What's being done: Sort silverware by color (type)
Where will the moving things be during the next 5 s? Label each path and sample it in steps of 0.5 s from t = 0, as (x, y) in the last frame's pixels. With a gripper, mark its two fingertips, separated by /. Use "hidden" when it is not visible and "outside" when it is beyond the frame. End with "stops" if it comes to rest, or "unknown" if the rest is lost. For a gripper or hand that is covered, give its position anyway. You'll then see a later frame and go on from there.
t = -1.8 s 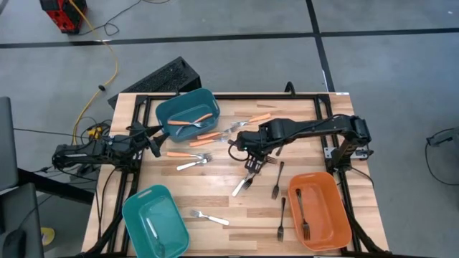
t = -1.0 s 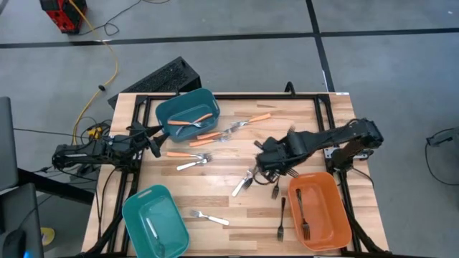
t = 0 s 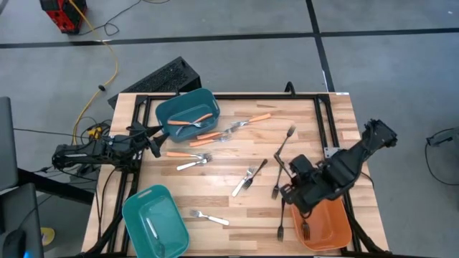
black fork: (290, 176) (306, 189) (319, 200) (316, 205) (314, 212) (313, 211) stops
right gripper: (293, 185)/(297, 183) (308, 197)/(312, 195) (319, 207)/(323, 206) (316, 211)/(320, 210) (314, 217)/(317, 215) (313, 216)/(317, 215) (311, 217)/(315, 216) stops

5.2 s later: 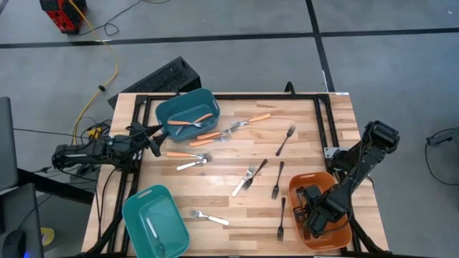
right gripper: (309, 216)/(314, 214) (308, 217)/(315, 214) (308, 217)/(316, 214) (305, 216)/(314, 211) (303, 212)/(312, 207) (300, 202)/(308, 197) (296, 188)/(303, 182) (280, 161)/(284, 155) (258, 131)/(260, 124) (250, 139)/(252, 130) (250, 158)/(251, 149)

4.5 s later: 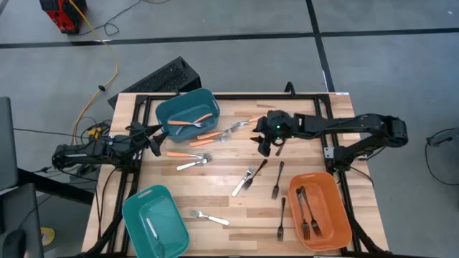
right gripper: (250, 139)/(252, 130) (250, 158)/(251, 149) (249, 178)/(250, 168) (251, 183)/(250, 174) (251, 182)/(248, 173) (250, 181)/(246, 173) (249, 180)/(245, 175) (248, 179)/(244, 176) (246, 178)/(243, 176) stops

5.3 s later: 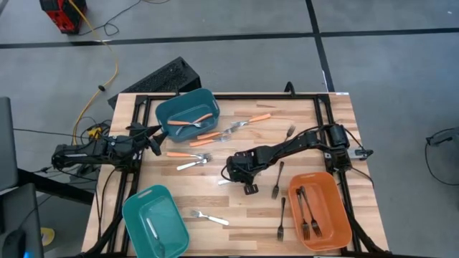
white-handled fork: (235, 180) (224, 174) (200, 171) (181, 175) (172, 190) (164, 205) (165, 212) (166, 211) (165, 209) stops
right gripper: (242, 180)/(241, 176) (230, 175)/(229, 171) (205, 172)/(204, 169) (184, 175)/(184, 172) (174, 191)/(173, 188) (163, 207)/(162, 204) (163, 214)/(161, 211) (163, 212)/(161, 209) (162, 210)/(161, 208) stops

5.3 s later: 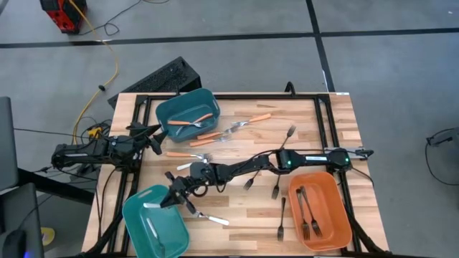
white-handled fork: (163, 206) (154, 216) (161, 212) stops
right gripper: (161, 208)/(160, 204) (161, 207)/(158, 203) (160, 199)/(157, 193) (175, 184)/(172, 178) (189, 170)/(187, 162) (211, 163)/(209, 155) (234, 157)/(233, 149) (233, 158)/(234, 150) (214, 161)/(215, 152) (199, 161)/(200, 152) (198, 160)/(199, 152)

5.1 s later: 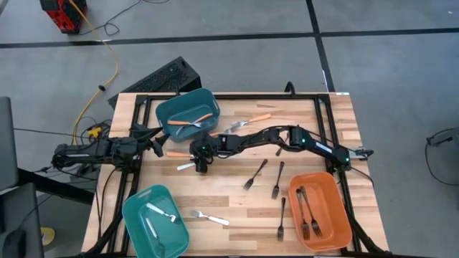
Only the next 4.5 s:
orange-handled fork: (188, 155) (188, 154) (189, 153) (189, 154) (186, 158) (186, 161) (195, 159) (201, 149) (206, 138) (201, 123)
right gripper: (199, 160)/(199, 152) (198, 157)/(199, 153) (198, 155)/(198, 152) (197, 156)/(198, 153) (195, 159)/(195, 156) (196, 161)/(195, 158) (204, 158)/(203, 155) (210, 148)/(209, 145) (215, 138)/(213, 134) (210, 123)/(209, 119)

